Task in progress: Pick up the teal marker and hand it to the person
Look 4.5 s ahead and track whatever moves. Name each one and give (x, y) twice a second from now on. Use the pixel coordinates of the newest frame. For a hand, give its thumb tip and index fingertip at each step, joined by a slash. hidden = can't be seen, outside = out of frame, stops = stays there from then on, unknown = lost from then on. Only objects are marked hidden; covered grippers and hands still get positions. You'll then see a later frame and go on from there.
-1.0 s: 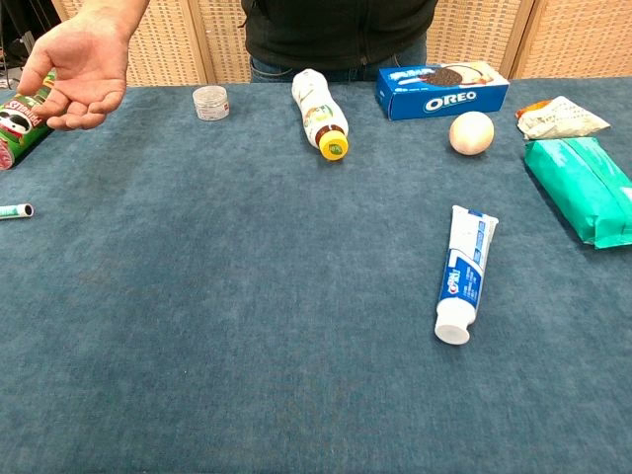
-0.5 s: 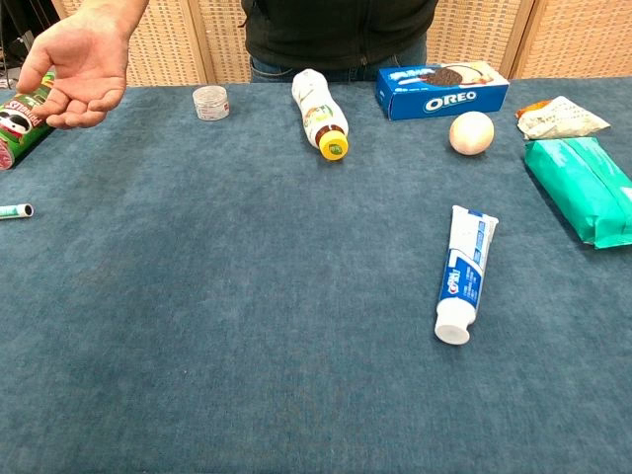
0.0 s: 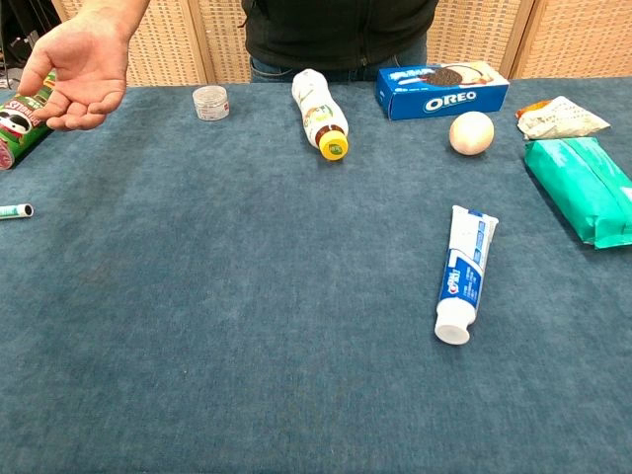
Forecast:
teal and white marker: (10, 211) (10, 211) (9, 213) (6, 220) (4, 169) (1, 9) (35, 35) (41, 57) (49, 91) (49, 90)
black robot hand: outside outside (0, 223)/(4, 198) outside outside outside (48, 57)/(45, 34) (54, 72)/(48, 50) (66, 74)/(66, 40) (68, 43)/(47, 0)
human hand: (25, 93)/(36, 115) (23, 93)/(35, 114) (24, 92)/(36, 114) (24, 93)/(36, 115) (26, 94)/(38, 116) (19, 90)/(29, 113) (19, 90)/(28, 113) (18, 90)/(27, 112) (16, 89)/(23, 112) (15, 87)/(21, 110)

